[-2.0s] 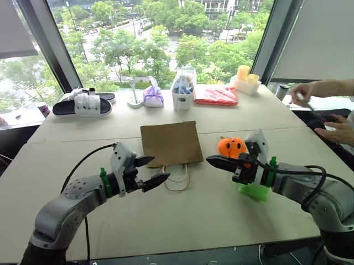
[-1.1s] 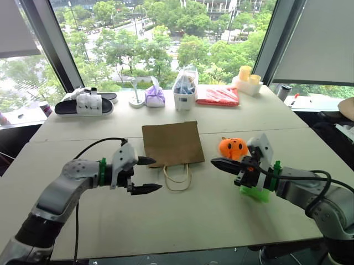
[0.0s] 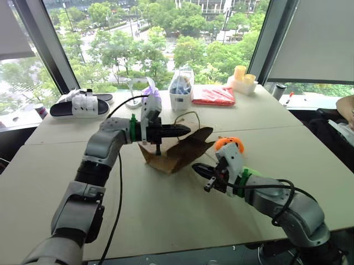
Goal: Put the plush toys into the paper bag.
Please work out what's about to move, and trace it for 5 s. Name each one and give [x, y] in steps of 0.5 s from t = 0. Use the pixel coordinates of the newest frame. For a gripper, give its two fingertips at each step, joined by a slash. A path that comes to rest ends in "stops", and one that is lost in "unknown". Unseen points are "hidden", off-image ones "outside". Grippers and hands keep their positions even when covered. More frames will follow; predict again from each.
brown paper bag: [174, 149] [158, 161] [154, 171] [150, 177] [147, 176] [147, 163] [149, 179] [145, 181] [143, 179] [140, 176] [138, 174]
green plush toy: [250, 183] [245, 179] [246, 180] [247, 181] [247, 181] [247, 181] [247, 181] [247, 181] [227, 172] [206, 164] [183, 165]
left gripper: [191, 129]/[191, 131] [191, 131]/[191, 133] [190, 148]/[190, 150] [188, 156]/[188, 158] [180, 137]/[180, 139] [172, 104]/[172, 106] [181, 156]/[181, 158] [178, 162]/[178, 165] [170, 156]/[170, 158] [163, 150]/[163, 152] [157, 144]/[157, 146]
right gripper: [192, 165]/[192, 167] [178, 156]/[178, 158] [180, 163]/[180, 164] [176, 169]/[176, 171] [168, 165]/[168, 166] [169, 173]/[169, 175] [185, 164]/[185, 166] [243, 161]/[230, 176] [222, 158]/[213, 170] [201, 155]/[195, 164] [177, 162]/[175, 168]

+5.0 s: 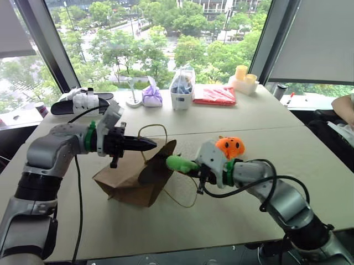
brown paper bag: [138, 174] [139, 172] [143, 172] [149, 174] [148, 175] [146, 175] [142, 175] [137, 175] [132, 176] [142, 178] [141, 179]
green plush toy: [183, 165] [167, 166] [162, 166] [162, 170] [160, 171] [159, 172] [157, 172] [154, 172] hidden [158, 177] [158, 177]
orange pumpkin plush toy: [230, 147] [228, 147] [227, 146] [226, 146] [224, 145] [218, 144] [194, 150] [171, 156] [155, 161] [160, 162] [159, 162]
left gripper: [157, 144]/[157, 146] [165, 138]/[165, 139] [169, 133]/[169, 134] [167, 138]/[167, 140] [166, 140]/[166, 142] [166, 139]/[166, 140] [166, 137]/[166, 138] [166, 134]/[166, 136] [167, 134]/[167, 135] [161, 141]/[161, 142] [162, 141]/[162, 142]
right gripper: [177, 162]/[175, 168] [162, 160]/[159, 171] [157, 155]/[155, 171] [193, 136]/[185, 157] [220, 132]/[211, 144] [210, 136]/[207, 145] [187, 142]/[184, 152] [165, 147]/[161, 158] [152, 151]/[149, 165] [165, 140]/[156, 165] [200, 152]/[190, 172]

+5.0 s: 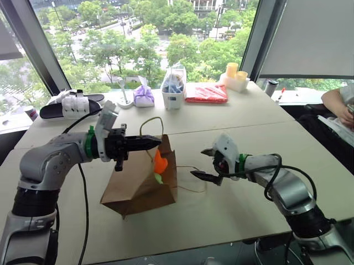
brown paper bag: [141, 179] [141, 179] [148, 171] [172, 153] [171, 153] [172, 153] [173, 153] [174, 154] [176, 156] stops
green plush toy: [158, 177] [158, 177] [160, 171] [174, 155] [171, 156] [171, 156] [171, 156] hidden hidden hidden hidden
orange pumpkin plush toy: [159, 162] [159, 162] [161, 157] [179, 137] [180, 140] [181, 140] [181, 140] [181, 140] hidden hidden hidden
left gripper: [162, 141]/[162, 142] [163, 140]/[163, 142] [164, 135]/[164, 136] [163, 120]/[165, 124] [161, 126]/[168, 137] [144, 136]/[153, 149] [143, 148]/[152, 164] [153, 154]/[163, 173] [165, 157]/[178, 174] [167, 157]/[176, 168] [169, 157]/[173, 162]
right gripper: [200, 152]/[190, 172] [192, 162]/[185, 174] [191, 153]/[191, 155] [197, 124]/[195, 127] [204, 123]/[196, 131] [231, 98]/[215, 109] [238, 128]/[224, 136] [190, 147]/[190, 148] [181, 149]/[181, 150] stops

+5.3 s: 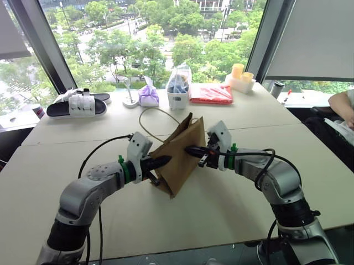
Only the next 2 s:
brown paper bag: [177, 156] [186, 155] [197, 153] [200, 151] [197, 149]
left gripper: [170, 157]/[172, 158] [175, 154]/[177, 155] [181, 149]/[182, 150] [168, 140]/[170, 145] [143, 128]/[144, 140]
right gripper: [184, 149]/[184, 150] [207, 155]/[207, 157] [236, 163]/[236, 165] [240, 164]/[240, 166] [226, 161]/[226, 162]

